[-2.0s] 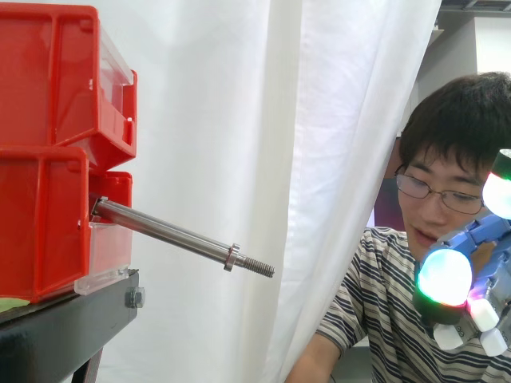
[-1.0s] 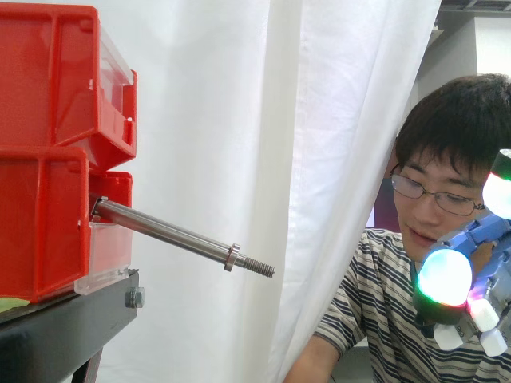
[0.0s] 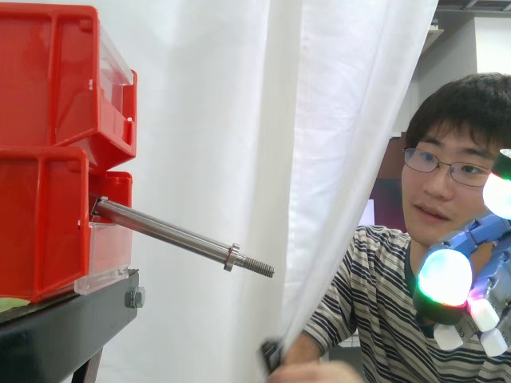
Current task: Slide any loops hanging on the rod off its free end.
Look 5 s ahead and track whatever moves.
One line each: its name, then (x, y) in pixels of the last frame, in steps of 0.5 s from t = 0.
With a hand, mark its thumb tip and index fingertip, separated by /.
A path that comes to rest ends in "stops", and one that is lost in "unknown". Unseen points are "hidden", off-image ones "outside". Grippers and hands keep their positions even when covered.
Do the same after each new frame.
threaded steel rod: (183, 238) (182, 235) (171, 221) stops
black rubber loops: (273, 373) (316, 287) (275, 267) (255, 260) (241, 255) (236, 257) stops
human hand on the left: outside (152, 267)/(166, 155) (147, 279)/(143, 183) (145, 297)/(145, 198) (148, 306)/(145, 199) outside outside outside outside outside outside
human hand on the right: (281, 381)/(270, 378) (321, 294)/(311, 285) (282, 274)/(271, 267) (262, 268)/(251, 259) (258, 263)/(244, 255) (298, 275)/(276, 271) (339, 287)/(307, 287) outside outside outside outside

